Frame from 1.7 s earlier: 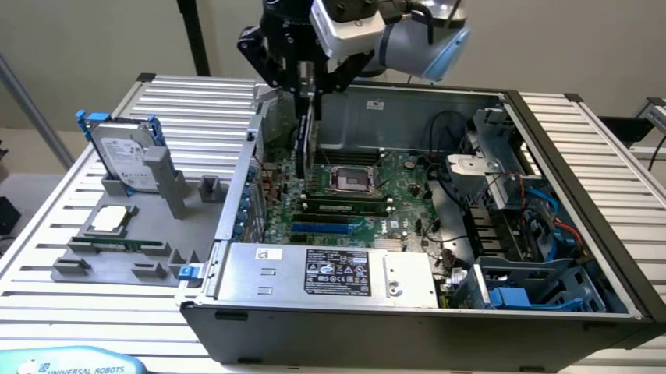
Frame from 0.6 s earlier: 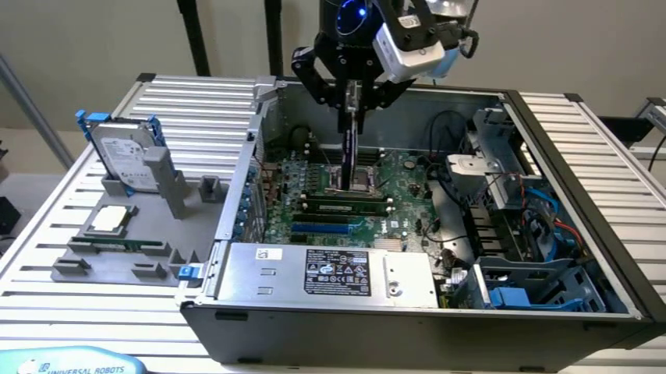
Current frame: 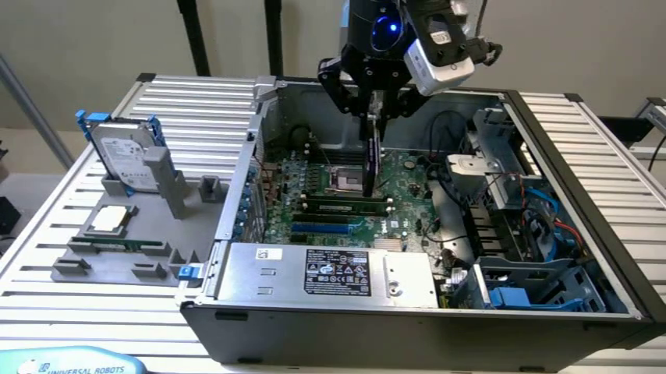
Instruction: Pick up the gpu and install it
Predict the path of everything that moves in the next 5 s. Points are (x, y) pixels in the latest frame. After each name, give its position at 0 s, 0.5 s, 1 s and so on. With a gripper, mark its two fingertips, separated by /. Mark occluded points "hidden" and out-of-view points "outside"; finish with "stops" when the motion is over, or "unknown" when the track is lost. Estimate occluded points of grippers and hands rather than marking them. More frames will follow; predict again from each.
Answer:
gripper: (378, 137)/(365, 136) (388, 142)/(374, 142) (389, 145)/(376, 144) (389, 145)/(376, 144) (389, 145)/(376, 144) (389, 145)/(376, 144) (388, 145)/(375, 145) (387, 146)/(374, 146) (385, 147)/(373, 148) stops

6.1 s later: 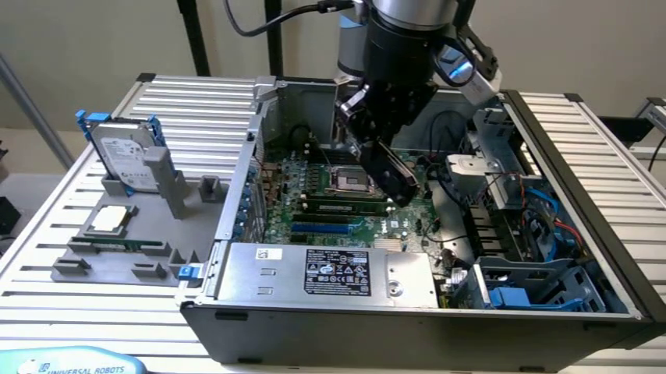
gripper: (379, 151)/(369, 156) (378, 152)/(369, 157) (377, 153)/(368, 159) (375, 154)/(368, 161) (374, 155)/(368, 162) (373, 157)/(368, 164) (372, 158)/(368, 166) (372, 159)/(369, 167) (374, 161)/(371, 169) stops

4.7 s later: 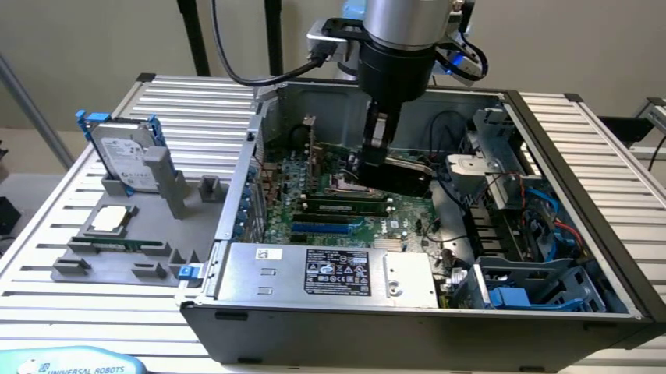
black graphics card: (369, 170) (369, 172) (368, 173) (362, 176) (353, 179) (345, 182) (336, 186) (326, 192) (320, 197) (318, 203) (317, 205)
gripper: (373, 164)/(371, 173) (373, 166)/(371, 175) (371, 168)/(371, 177) (369, 170)/(370, 179) (358, 173)/(359, 182) (347, 176)/(347, 185) (340, 180)/(340, 189) (331, 185)/(331, 194) (324, 192)/(324, 202) (324, 197)/(324, 207) (324, 200)/(324, 209)

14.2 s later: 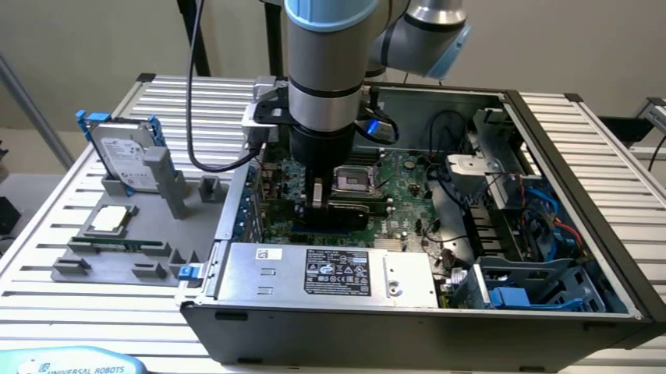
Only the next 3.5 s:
gripper: (317, 209)/(316, 219) (316, 210)/(316, 220) (316, 211)/(315, 220) (316, 211)/(315, 221) (316, 205)/(315, 218) (316, 195)/(315, 208) (316, 189)/(315, 197) (316, 193)/(316, 193)

